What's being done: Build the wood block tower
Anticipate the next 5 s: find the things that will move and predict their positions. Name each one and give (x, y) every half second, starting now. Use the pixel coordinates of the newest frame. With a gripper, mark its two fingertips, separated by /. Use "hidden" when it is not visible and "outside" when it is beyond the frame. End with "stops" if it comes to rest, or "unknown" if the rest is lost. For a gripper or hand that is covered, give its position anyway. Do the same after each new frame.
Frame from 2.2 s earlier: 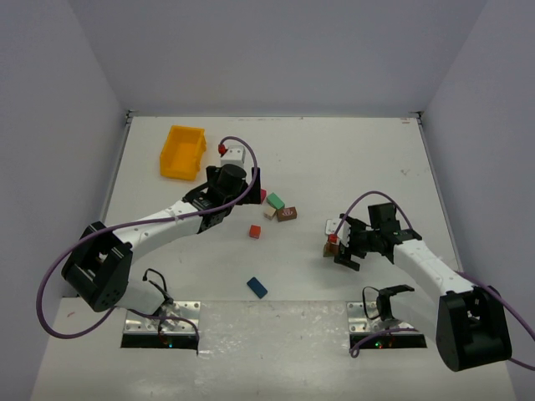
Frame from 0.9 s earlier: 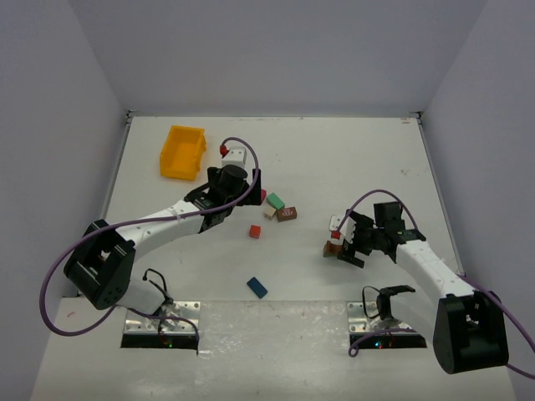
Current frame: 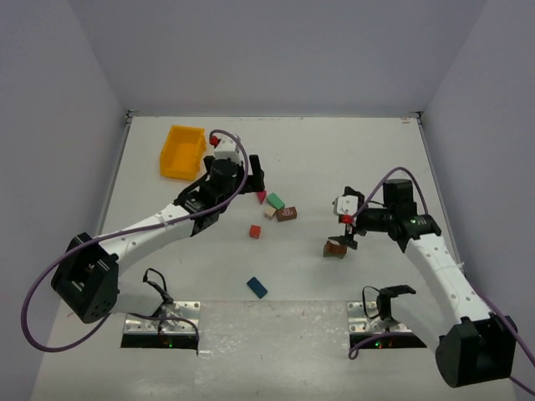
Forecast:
brown printed block: (287, 214) (287, 214) (287, 214) (287, 214) (287, 214) (287, 214) hidden hidden hidden (337, 242) (337, 243)
robot's left gripper: (234, 171)/(262, 173) (223, 160)/(253, 157) (210, 175)/(238, 171) stops
robot's right gripper: (327, 238)/(331, 207) (277, 132)/(300, 117) (273, 193)/(300, 187) (266, 203)/(293, 197) (274, 210)/(302, 205) (278, 217)/(304, 212) (280, 215)/(298, 213) (282, 213)/(297, 212) (321, 223)/(339, 225) (334, 240)/(352, 244) (330, 240)/(347, 243)

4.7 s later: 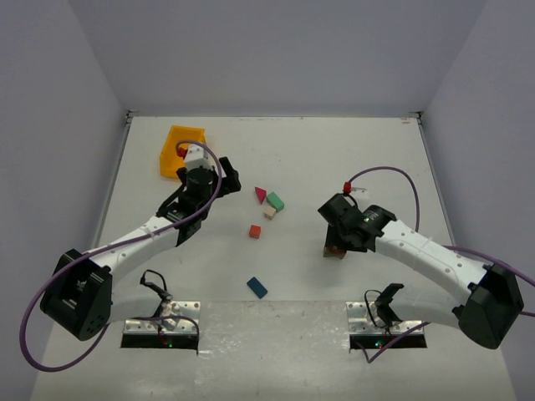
robot's right gripper: (333, 242)/(350, 245) (329, 240)/(346, 243) (329, 242)/(346, 246) (329, 244)/(347, 247) (329, 243)/(346, 247) (329, 243)/(346, 246) (329, 243)/(346, 246) (329, 243)/(346, 246) (326, 242)/(349, 247) (320, 238)/(350, 242) (286, 208)/(314, 200)

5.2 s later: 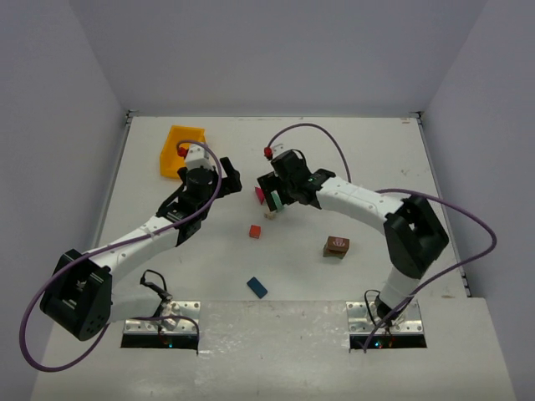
green block: (275, 201) (275, 201) (278, 202) (276, 198) (267, 184) (287, 170) (323, 203) (338, 220) (339, 228) (340, 234) (340, 237)
robot's left gripper: (210, 177)/(237, 173) (209, 176)/(236, 171) (209, 176)/(236, 172) (211, 176)/(239, 172) (212, 176)/(239, 172) (208, 178)/(235, 172) (198, 181)/(226, 174) (195, 182)/(223, 175) stops
robot's right gripper: (271, 201)/(297, 190) (265, 207)/(287, 196) (270, 201)/(287, 194) (276, 203)/(283, 200) (268, 191)/(274, 187) (285, 170)/(287, 162) (325, 214)/(326, 206) (335, 227)/(337, 220) (339, 232)/(340, 224) (339, 241)/(340, 233) (339, 242)/(340, 234)

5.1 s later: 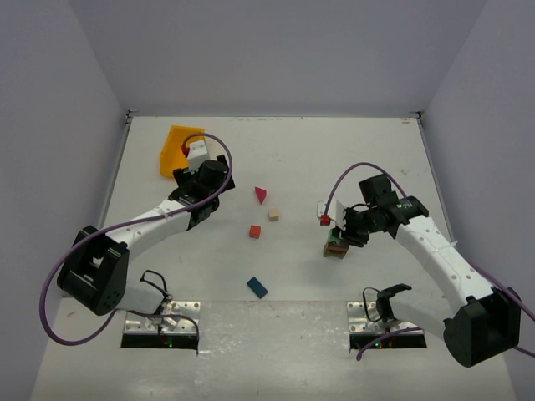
robot's left gripper: (194, 183)/(222, 176) (194, 185)/(223, 177) (195, 185)/(223, 177) (196, 185)/(224, 178) (196, 186)/(224, 179) (196, 186)/(224, 179) (196, 186)/(224, 179) (193, 181)/(221, 172) (184, 180)/(212, 167) (183, 182)/(210, 168) (184, 187)/(211, 174)
robot's right gripper: (339, 242)/(340, 234) (339, 244)/(340, 236) (339, 244)/(340, 237) (339, 246)/(340, 238) (339, 245)/(340, 237) (339, 246)/(340, 234) (338, 255)/(340, 226) (325, 231)/(328, 199) (296, 183)/(307, 156) (266, 158)/(289, 144) (268, 212)/(293, 200)

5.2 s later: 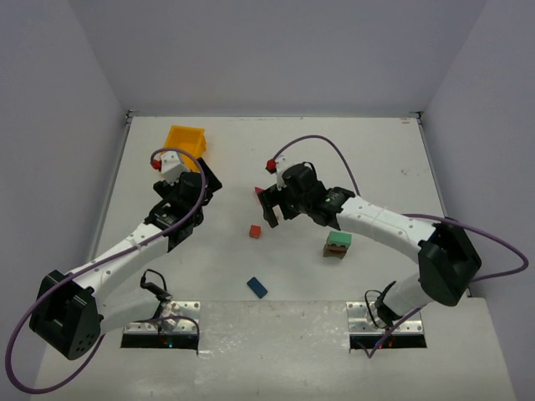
small tan wood cube: (273, 215) (273, 215) (273, 215) hidden hidden hidden hidden (326, 146) (335, 195) (337, 226) (338, 227)
robot's right gripper: (265, 215)/(289, 202) (264, 213)/(290, 205) (266, 214)/(286, 208) (268, 215)/(282, 211) (270, 213)/(276, 212) (272, 205)/(278, 202) (301, 156)/(308, 152) (325, 148)/(331, 142) (335, 200)/(336, 192) (338, 232)/(338, 224) (338, 230)/(339, 223)

